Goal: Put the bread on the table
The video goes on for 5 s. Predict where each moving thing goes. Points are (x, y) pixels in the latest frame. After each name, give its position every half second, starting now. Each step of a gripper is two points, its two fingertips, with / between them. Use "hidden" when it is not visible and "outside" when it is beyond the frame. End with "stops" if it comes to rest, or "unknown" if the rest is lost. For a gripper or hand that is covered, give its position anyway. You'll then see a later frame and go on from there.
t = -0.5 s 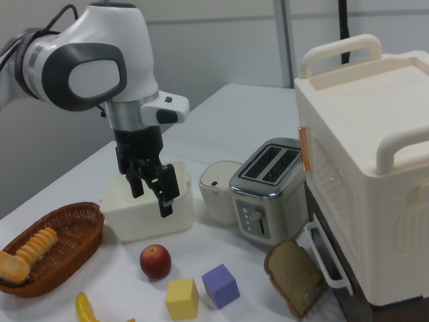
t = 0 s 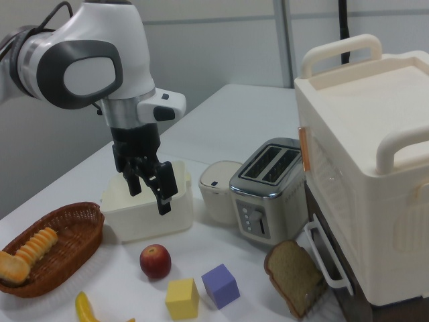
golden bread roll: (9, 267) (9, 267) (9, 267) (9, 267) (9, 267) (9, 267) (36, 240) (64, 211) (92, 183) (113, 190) (134, 198)
gripper: (165, 211)/(139, 195) (162, 213)/(135, 197) (133, 206)/(104, 191) (63, 205)/(40, 193) (29, 232)/(17, 219) (18, 259)/(12, 247) (12, 272)/(8, 267) (26, 240)/(25, 239) (91, 182)/(90, 180) (140, 175)/(139, 173) (151, 183)/(150, 181)

